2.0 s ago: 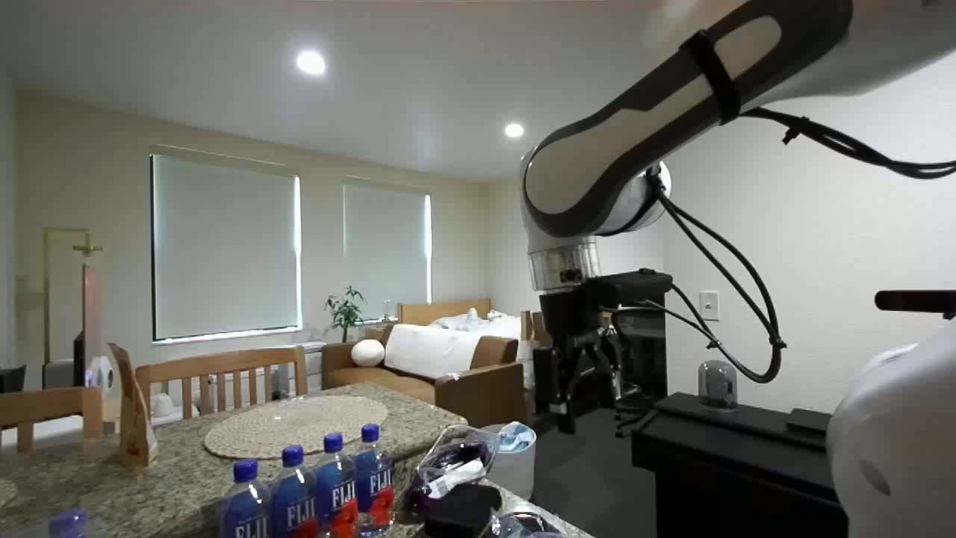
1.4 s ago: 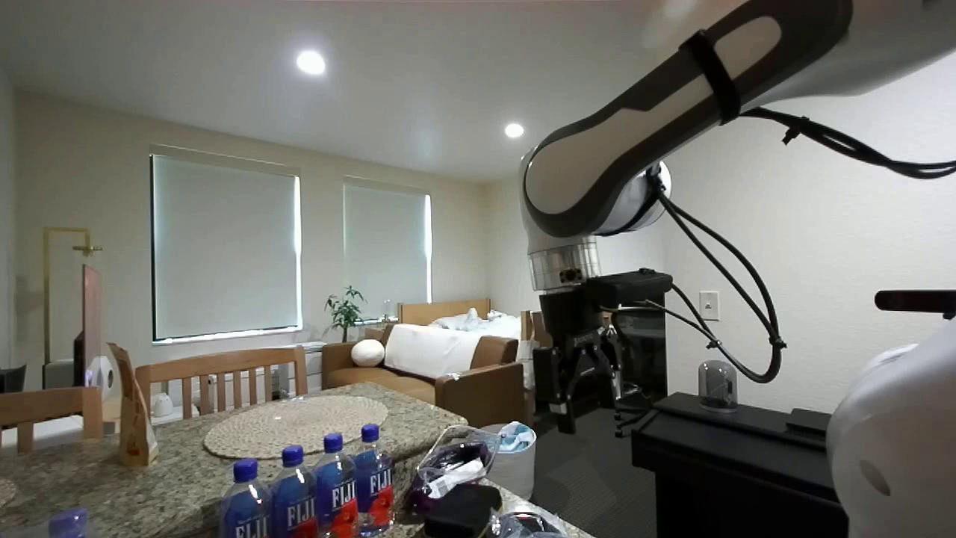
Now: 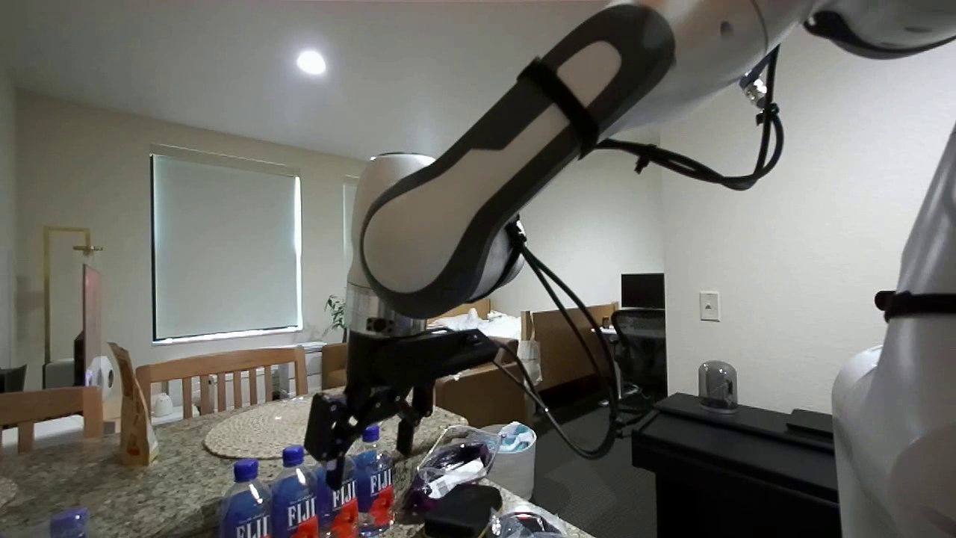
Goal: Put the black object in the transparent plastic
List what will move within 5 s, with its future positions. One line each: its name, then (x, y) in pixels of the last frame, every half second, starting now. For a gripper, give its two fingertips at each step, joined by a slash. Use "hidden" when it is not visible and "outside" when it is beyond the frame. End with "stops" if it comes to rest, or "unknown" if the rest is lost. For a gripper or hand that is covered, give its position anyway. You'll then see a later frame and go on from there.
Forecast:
gripper: (403, 452)/(339, 482) (389, 461)/(323, 492) (347, 490)/(276, 526) outside outside outside outside outside outside (280, 525)/(268, 530) (294, 519)/(282, 524)

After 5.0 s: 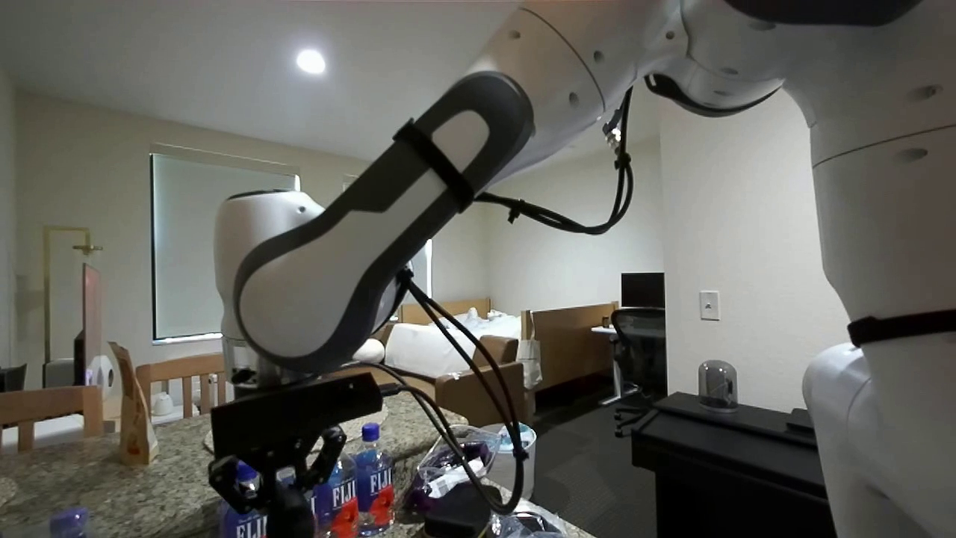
black object: (291, 520) (274, 513) (327, 487) (402, 464) (432, 435) (486, 375) (478, 398) (462, 408) (457, 423) (445, 440) (436, 443)
gripper: (294, 519)/(282, 524) (283, 513)/(271, 514) (332, 488)/(322, 487) (439, 468)/(431, 464) (445, 449)/(438, 446) (499, 390)/(495, 386) (490, 411)/(487, 408) (475, 420)/(472, 416) (470, 437)/(467, 435) (457, 456)/(454, 454) (448, 454)/(445, 451)

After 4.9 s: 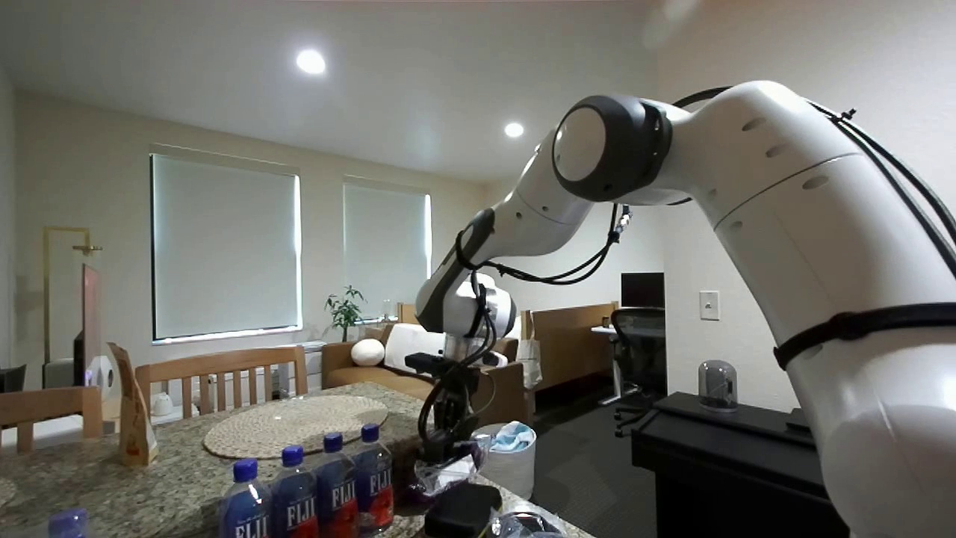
black object: (439, 447) (428, 432) (426, 429) (442, 444) (441, 458) (434, 470) (426, 474) (417, 464) (408, 454) (412, 463) (419, 472)
transparent plastic pouch: (444, 474) (438, 469) (448, 472) (447, 476) (443, 477) (438, 479) (431, 480) (427, 475) stops
Fiji water bottle: (246, 513) (246, 513) (246, 513) (246, 513) (246, 513) (246, 513) (245, 513) (235, 514) (226, 516) stops
gripper: (451, 459)/(448, 458) (441, 442)/(438, 439) (436, 446)/(433, 443) (450, 465)/(447, 462) (465, 466)/(462, 464) (454, 481)/(452, 478) (443, 474)/(441, 471) (419, 454)/(416, 450) (415, 453)/(412, 449) (426, 458)/(416, 443) (430, 440)/(410, 420)

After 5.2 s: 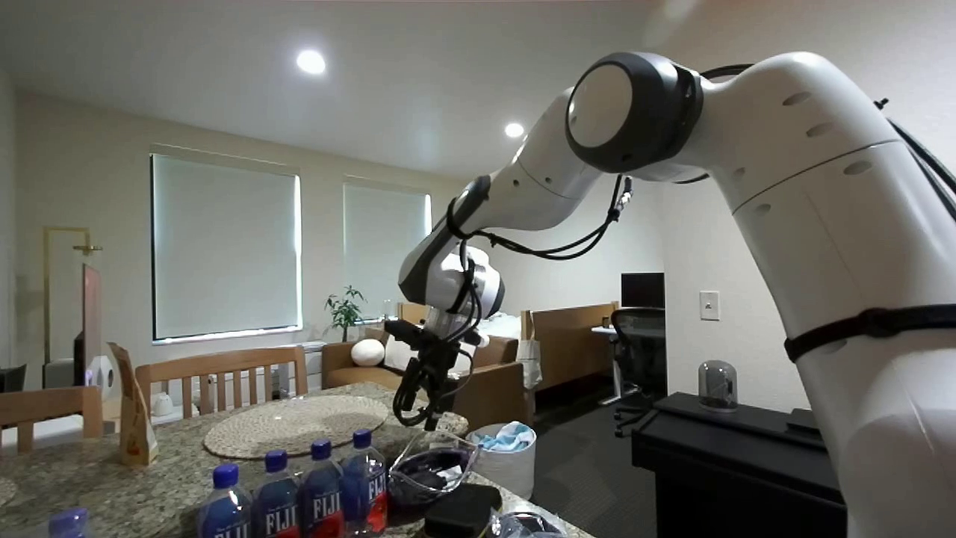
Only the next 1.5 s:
gripper: (429, 431)/(408, 413) (440, 407)/(414, 394) (486, 425)/(446, 422) (514, 420)/(470, 422)

